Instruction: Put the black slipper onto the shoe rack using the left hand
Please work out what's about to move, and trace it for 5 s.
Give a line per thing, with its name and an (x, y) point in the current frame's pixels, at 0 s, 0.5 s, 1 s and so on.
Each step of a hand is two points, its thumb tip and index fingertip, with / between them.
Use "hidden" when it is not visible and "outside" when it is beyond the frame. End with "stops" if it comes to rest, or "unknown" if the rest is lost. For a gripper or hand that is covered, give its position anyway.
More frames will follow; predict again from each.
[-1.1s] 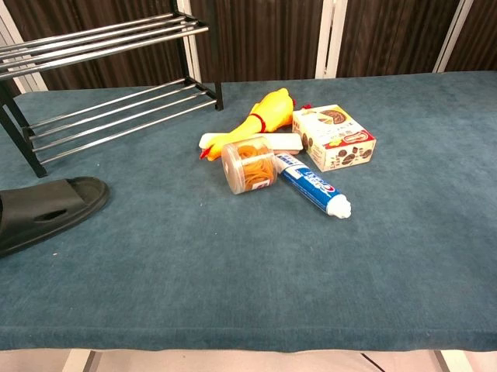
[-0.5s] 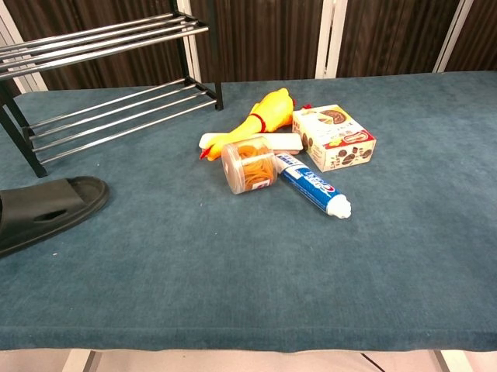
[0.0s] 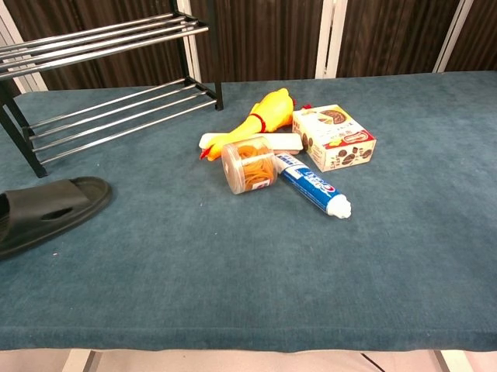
black slipper: (33, 215) (39, 139) (113, 147) (118, 120) (115, 107) (108, 94) (104, 94) (102, 93) (106, 94) (117, 98) (136, 111)
left robot hand: outside outside (85, 193)/(93, 164) (106, 152)/(95, 129) (112, 134)/(94, 120) (112, 117)/(91, 113) (109, 116)/(88, 111) (106, 110)/(85, 110) (97, 88)/(84, 109) (107, 86)/(94, 115) (118, 77)/(108, 110)

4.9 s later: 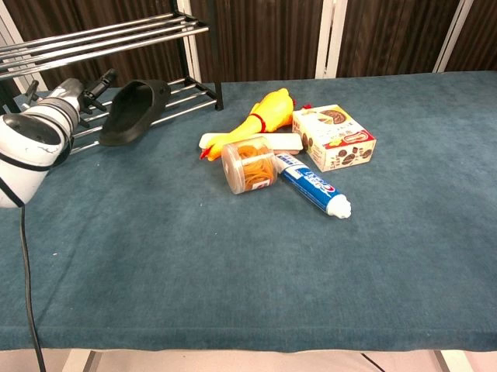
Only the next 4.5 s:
black slipper: (136, 111) (136, 112) (136, 112) (136, 112) (136, 112) (138, 111) (144, 109) (149, 105) (152, 104) (153, 102)
left robot hand: (114, 74)/(106, 109) (132, 91)/(119, 114) (122, 116)/(113, 106) (106, 134)/(102, 122) (101, 144)/(97, 132) (110, 148)/(105, 136) (135, 143)/(129, 131) (149, 134)/(144, 123) (155, 128)/(151, 118) (158, 124)/(164, 114)

